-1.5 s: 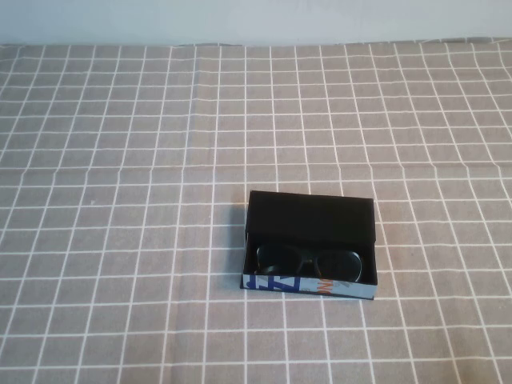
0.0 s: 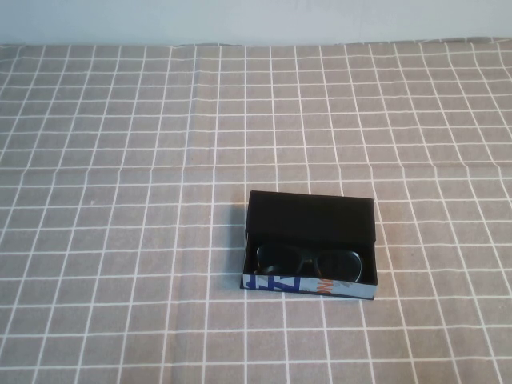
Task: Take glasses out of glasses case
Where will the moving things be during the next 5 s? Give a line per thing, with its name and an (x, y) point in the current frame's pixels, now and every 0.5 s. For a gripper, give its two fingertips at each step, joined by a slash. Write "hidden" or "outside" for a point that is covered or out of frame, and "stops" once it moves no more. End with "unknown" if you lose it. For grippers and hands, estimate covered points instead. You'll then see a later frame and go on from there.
black-framed glasses: (309, 263) (309, 263) (309, 266) (310, 269) (310, 271) (310, 270) (310, 270) (310, 270) (364, 277) (418, 285) (472, 293)
robot's right gripper: outside outside (385, 210)/(385, 210) (330, 249)/(330, 249) (306, 271)/(311, 250) (301, 271)/(307, 250) (303, 273)/(309, 253) (308, 275)/(310, 269) (311, 232)/(315, 228) (484, 262)/(492, 263) (465, 291)/(472, 292)

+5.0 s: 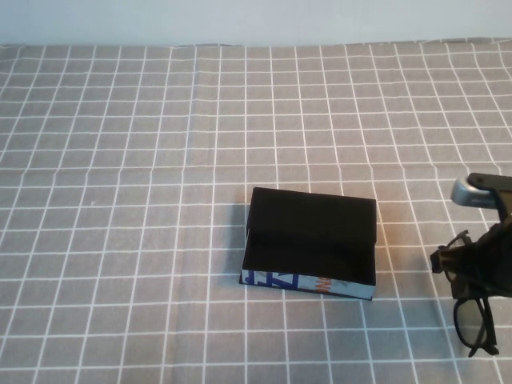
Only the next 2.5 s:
black-framed glasses: (472, 293) (454, 290) (446, 289) stops
robot's right gripper: (465, 291)/(472, 292) (441, 276)/(463, 276) outside outside outside outside

